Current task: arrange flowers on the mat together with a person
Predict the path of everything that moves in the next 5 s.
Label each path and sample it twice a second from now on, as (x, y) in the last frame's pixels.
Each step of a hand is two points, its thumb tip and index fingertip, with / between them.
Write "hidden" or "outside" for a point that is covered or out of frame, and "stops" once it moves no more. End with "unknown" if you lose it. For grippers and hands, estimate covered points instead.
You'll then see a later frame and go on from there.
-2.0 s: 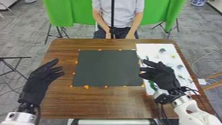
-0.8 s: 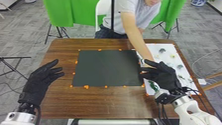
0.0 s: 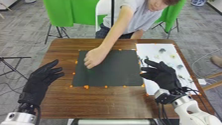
olive three-branched sprig: (184, 82) (184, 82) (184, 82) (184, 82) hidden (184, 82) (183, 82) (183, 82) (172, 74) (135, 64) (109, 70)
left black-gloved robot hand: (46, 67)/(58, 60) (46, 67)/(58, 61) (46, 67)/(58, 61) (46, 67)/(58, 61) (46, 68)/(58, 61) (46, 68)/(58, 61) (45, 67)/(57, 60) (44, 67)/(56, 60) (43, 66)/(54, 60) (41, 65)/(53, 58) (44, 63)/(56, 57)
right black-gloved robot hand: (161, 62)/(145, 61) (161, 62)/(145, 60) (161, 62)/(146, 60) (160, 68)/(156, 66) (168, 74)/(175, 72) (184, 77)/(191, 75) (183, 84)/(187, 82) (182, 82)/(185, 81) (174, 74)/(176, 73) (137, 64)/(139, 62) (110, 69)/(111, 66)
human hand on the left: (91, 66)/(88, 68) (114, 46)/(113, 49) (136, 27)/(138, 29) (127, 28)/(128, 31) (114, 34)/(113, 38) (114, 34)/(113, 38) (114, 36)/(116, 39) (114, 36)/(115, 39) stops
human hand on the right: (132, 37)/(131, 41) (132, 38)/(131, 41) (131, 38)/(131, 41) (122, 36)/(121, 39) (114, 34)/(113, 38) (115, 31)/(114, 34) (132, 1)/(134, 0) outside (116, 32)/(115, 35) (115, 35)/(114, 38) (115, 35)/(114, 38)

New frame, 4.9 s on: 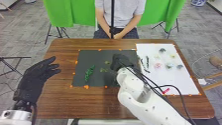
olive three-branched sprig: (110, 69) (107, 74) (106, 76) stops
dark green forked sprig: (144, 64) (144, 64) (144, 64) (144, 64) (144, 64) (144, 64) (144, 64) (144, 64) (130, 72) (124, 74) (124, 75)
left black-gloved robot hand: (43, 64)/(55, 58) (46, 62)/(58, 56) (47, 62)/(59, 56) (46, 64)/(58, 57) (42, 64)/(54, 57) (36, 66)/(49, 57) (31, 68)/(43, 58) (29, 69)/(42, 58) (31, 69)/(44, 59) stops
right black-gloved robot hand: (111, 68)/(113, 65) (106, 72)/(108, 69) (104, 70)/(107, 65) (103, 63)/(110, 56) (116, 56)/(122, 53) (134, 53)/(132, 51) (152, 52)/(141, 50) (160, 52)/(145, 51) (161, 53)/(146, 52) stops
human hand on the left: (114, 35)/(113, 39) (114, 35)/(113, 39) (114, 35)/(113, 39) (114, 35)/(113, 39) (114, 35)/(113, 39) (123, 30)/(123, 34) (134, 24)/(136, 28) (141, 48)/(140, 52) (127, 67)/(124, 68) (123, 71)/(118, 72) (135, 33)/(136, 35)

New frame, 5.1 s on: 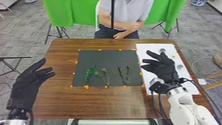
pink flower: hidden hidden (158, 66) (158, 66) hidden hidden hidden (86, 66) hidden hidden hidden
left black-gloved robot hand: (32, 70)/(45, 59) (32, 70)/(46, 59) (33, 69)/(46, 59) (33, 69)/(46, 59) (33, 69)/(47, 59) (33, 68)/(47, 58) (35, 59)/(48, 50) (43, 40)/(56, 31) (46, 38)/(59, 29) (47, 40)/(60, 31) (47, 41)/(61, 32)
right black-gloved robot hand: (163, 53)/(147, 52) (162, 53)/(155, 52) (159, 58)/(163, 55) (155, 62)/(161, 58) (152, 67)/(158, 63) (153, 68)/(156, 65) (126, 64)/(127, 61) (84, 66)/(85, 63) (82, 70)/(82, 67) (81, 72)/(80, 68) (82, 71)/(80, 66)
human hand on the left: (138, 23)/(140, 26) (115, 34)/(114, 38) stops

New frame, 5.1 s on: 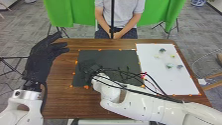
pale blue flower: (169, 66) (169, 66) (169, 66) (169, 66) hidden hidden hidden hidden (95, 62) (94, 62) (93, 62)
left black-gloved robot hand: (47, 41)/(61, 33) (39, 47)/(53, 38) (31, 53)/(44, 43) (26, 59)/(40, 49) (28, 64)/(41, 53) (28, 66)/(42, 55) (29, 65)/(43, 54) (30, 65)/(44, 54) stops
right black-gloved robot hand: (82, 71)/(80, 66) (93, 59)/(90, 55) (105, 47)/(100, 45) (131, 44)/(122, 42) (161, 50)/(147, 47) (162, 52)/(148, 49) (163, 52)/(148, 49) (163, 52)/(148, 49) (163, 52)/(149, 49) (164, 52)/(150, 49) (165, 52)/(152, 49)
human hand on the left: (114, 34)/(114, 38) (114, 34)/(114, 38) (114, 34)/(114, 38) (114, 34)/(114, 38) (114, 33)/(114, 37) (131, 37)/(134, 39) (145, 46)/(149, 46) (119, 54)/(118, 55) (98, 59)/(95, 60) (105, 50)/(102, 52) (111, 40)/(109, 43)

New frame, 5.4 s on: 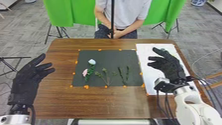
grey-blue flower: (180, 67) (180, 67) (180, 67) (180, 67) hidden (178, 66) (171, 56) (117, 55) (109, 62) (101, 70) (102, 73)
left black-gloved robot hand: (31, 65)/(45, 55) (31, 66)/(45, 55) (31, 65)/(45, 55) (32, 65)/(45, 55) (32, 65)/(45, 54) (33, 65)/(46, 54) (29, 65)/(43, 54) (18, 68)/(32, 58) (21, 67)/(34, 57) (24, 66)/(37, 55) (25, 66)/(38, 55)
right black-gloved robot hand: (166, 51)/(153, 49) (174, 49)/(173, 45) (176, 54)/(178, 51) (176, 62)/(180, 60) (177, 68)/(179, 65) (177, 66)/(179, 64) (171, 59)/(174, 56) (118, 57)/(120, 52) (110, 64)/(111, 60) (102, 72)/(102, 68) (104, 72)/(103, 65)

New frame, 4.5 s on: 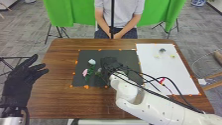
grey-blue flower: (101, 70) (102, 73) stops
cream white flower: (157, 57) (157, 57) (157, 57) hidden hidden hidden (122, 66) (111, 71) stops
left black-gloved robot hand: (24, 66)/(37, 55) (25, 66)/(38, 55) (25, 69)/(38, 58) (25, 72)/(38, 60) (30, 74)/(43, 62) (32, 74)/(45, 62) (32, 74)/(45, 62) (32, 74)/(46, 62) (33, 73)/(46, 62) (34, 73)/(47, 62) (35, 71)/(48, 61)
right black-gloved robot hand: (102, 72)/(102, 68) (104, 72)/(103, 65) (104, 63)/(106, 56) (121, 48)/(126, 47) (152, 53)/(140, 50) (155, 52)/(143, 48) (155, 53)/(143, 50) (156, 53)/(143, 50) (159, 53)/(149, 50) (165, 51)/(167, 48) (168, 53)/(173, 48)
human hand on the left: (114, 35)/(113, 38) (114, 35)/(113, 38) (114, 35)/(113, 38) (114, 35)/(113, 38) (122, 28)/(120, 32) (156, 55)/(156, 57) (123, 63)/(120, 64) (120, 55)/(116, 55) (129, 23)/(130, 27) (114, 34)/(114, 38) (114, 34)/(113, 38)

